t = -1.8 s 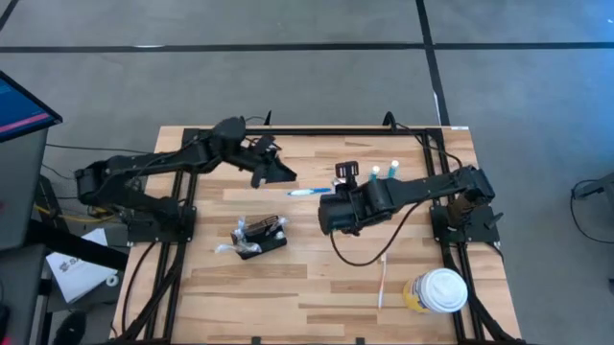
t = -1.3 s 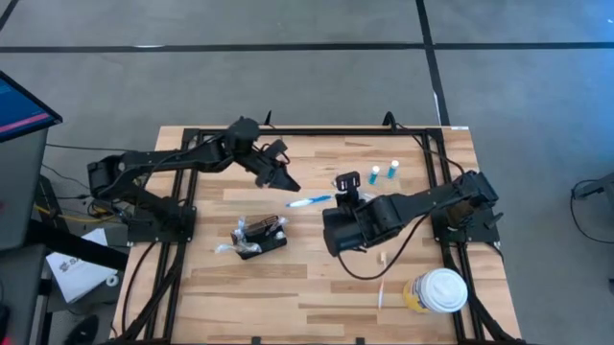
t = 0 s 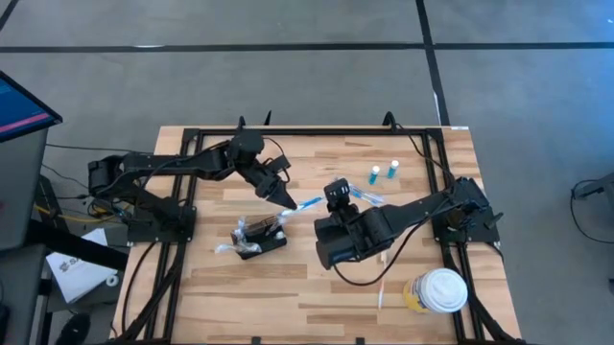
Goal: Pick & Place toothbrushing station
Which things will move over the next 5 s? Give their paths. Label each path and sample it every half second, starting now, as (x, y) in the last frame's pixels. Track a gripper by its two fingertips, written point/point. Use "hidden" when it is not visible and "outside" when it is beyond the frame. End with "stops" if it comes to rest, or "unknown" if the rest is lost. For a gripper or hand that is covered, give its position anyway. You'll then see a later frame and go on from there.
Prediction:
blue and white wrapped toothbrush: (308, 203) (308, 203) (308, 203) (308, 199) (303, 177) (285, 168) (279, 164) (280, 159) stops
robot's left gripper: (297, 209)/(296, 210) (294, 217)/(293, 217) (292, 217)/(292, 218) (293, 213)/(293, 214) (288, 197)/(288, 198) (272, 189)/(272, 190) (269, 187)/(268, 188) (271, 182)/(270, 183) (273, 177)/(273, 178) (273, 176)/(273, 177) (280, 181)/(280, 182)
robot's right gripper: (328, 195)/(328, 195) (327, 193)/(327, 193) (326, 193)/(326, 193) (326, 201)/(325, 198) (332, 196)/(335, 187) (335, 184)/(338, 180) (351, 173)/(352, 172) (322, 179)/(322, 179) (303, 167)/(303, 167) (301, 168)/(301, 160) (297, 171)/(298, 162)

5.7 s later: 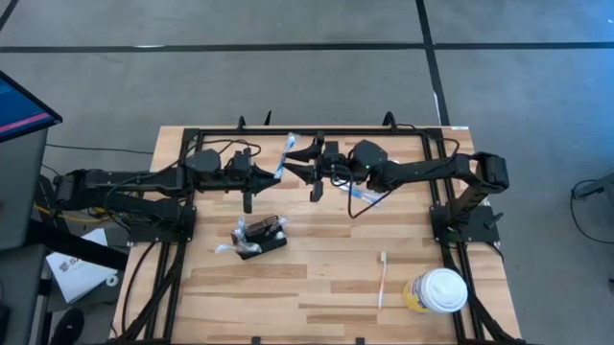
blue and white wrapped toothbrush: (285, 156) (284, 159) (285, 162) (286, 167) (285, 176) (280, 189) (274, 202) (273, 207) (272, 212) (271, 217) (271, 217)
robot's left gripper: (281, 180)/(281, 181) (275, 175)/(275, 176) (282, 181)/(282, 183) (283, 181)/(283, 184) (275, 176)/(275, 180) (266, 175)/(266, 180) stops
robot's right gripper: (282, 162)/(283, 154) (284, 165)/(285, 157) (285, 162)/(286, 154) (285, 159)/(285, 158) (284, 168)/(284, 168) (279, 186)/(279, 186) (270, 195)/(270, 194) (268, 198)/(268, 197) (265, 206)/(265, 205) stops

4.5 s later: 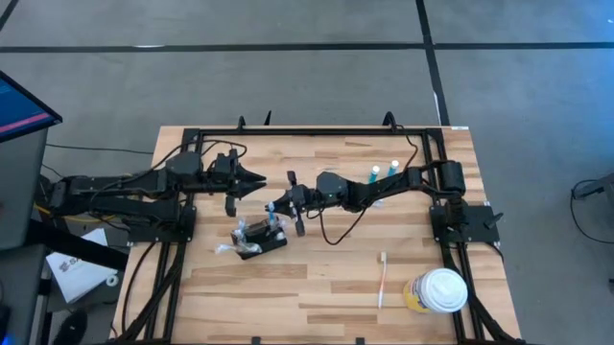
blue and white wrapped toothbrush: (271, 217) (271, 217) (271, 217) (270, 218) (266, 220) (262, 222) stops
robot's left gripper: (266, 179)/(266, 184) (266, 179)/(266, 183) (266, 179)/(266, 183) (266, 179)/(266, 183) (266, 179)/(266, 183) (266, 181)/(266, 185) (262, 200)/(261, 204) (246, 229)/(243, 234) (247, 230)/(245, 235) (249, 222)/(247, 227) (249, 220)/(247, 225)
robot's right gripper: (266, 208)/(266, 207) (266, 209)/(266, 207) (266, 212)/(265, 206) (265, 221)/(263, 208) (263, 220)/(261, 208) (265, 215)/(263, 205) (269, 215)/(267, 206) stops

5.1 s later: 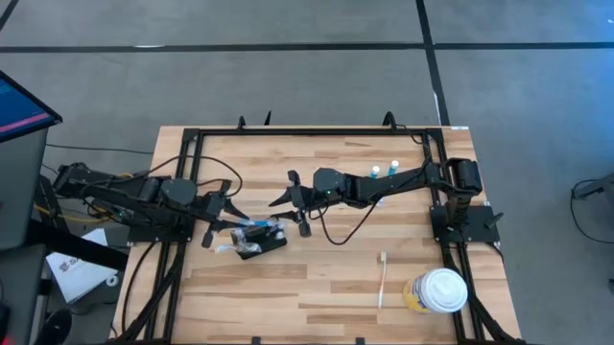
robot's left gripper: (249, 219)/(247, 225) (249, 216)/(247, 226) (249, 216)/(249, 220) (255, 213)/(255, 213) (269, 207)/(269, 207) (271, 206)/(271, 208) (273, 202)/(273, 207) (272, 196)/(271, 201) stops
robot's right gripper: (271, 216)/(269, 207) (271, 216)/(269, 207) (271, 216)/(269, 207) (271, 216)/(269, 207) (271, 216)/(269, 207) (271, 216)/(270, 207) (271, 216)/(270, 208) (280, 205)/(279, 197) (322, 197)/(322, 189) (347, 181)/(350, 174) (364, 172)/(368, 167)

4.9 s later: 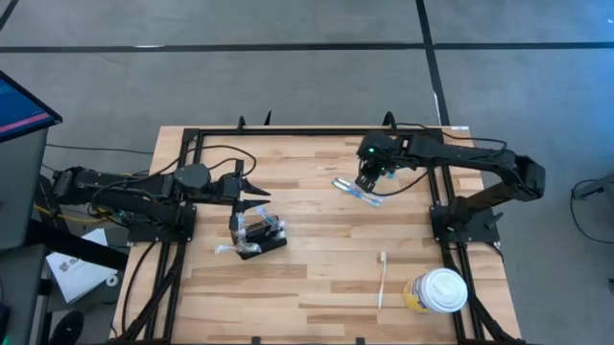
robot's right gripper: (360, 172)/(364, 166) (372, 171)/(376, 166) (375, 172)/(380, 168) (375, 172)/(380, 168) (375, 172)/(381, 167) (373, 172)/(382, 166) (373, 175)/(381, 168) (373, 182)/(381, 175) (369, 181)/(377, 173) (371, 178)/(374, 175) (371, 176)/(374, 173)

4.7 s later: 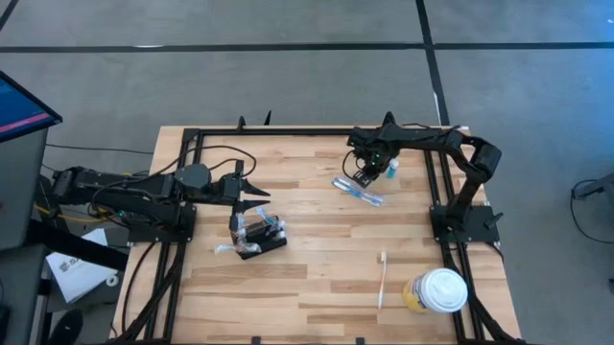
small teal bottle with white cap: hidden hidden hidden (316, 190) (313, 195) (311, 200) (310, 199) (308, 199) (306, 199) (306, 198) (298, 196)
robot's left gripper: (270, 196)/(270, 201) (270, 196)/(270, 201) (271, 195)/(270, 200) (274, 194)/(274, 200) (285, 189)/(284, 194) (301, 195)/(300, 202) (306, 198)/(304, 206) (306, 201)/(304, 209) (307, 203)/(305, 210) (306, 206)/(306, 208) (298, 201)/(297, 204)
robot's right gripper: (372, 176)/(374, 174) (363, 174)/(366, 171) (338, 183)/(339, 179) (317, 194)/(317, 190) (313, 204)/(313, 199) (312, 205)/(312, 200) (309, 207)/(309, 202) (308, 206)/(308, 201) (305, 207)/(305, 202) (305, 207)/(305, 200) (312, 201)/(311, 193)

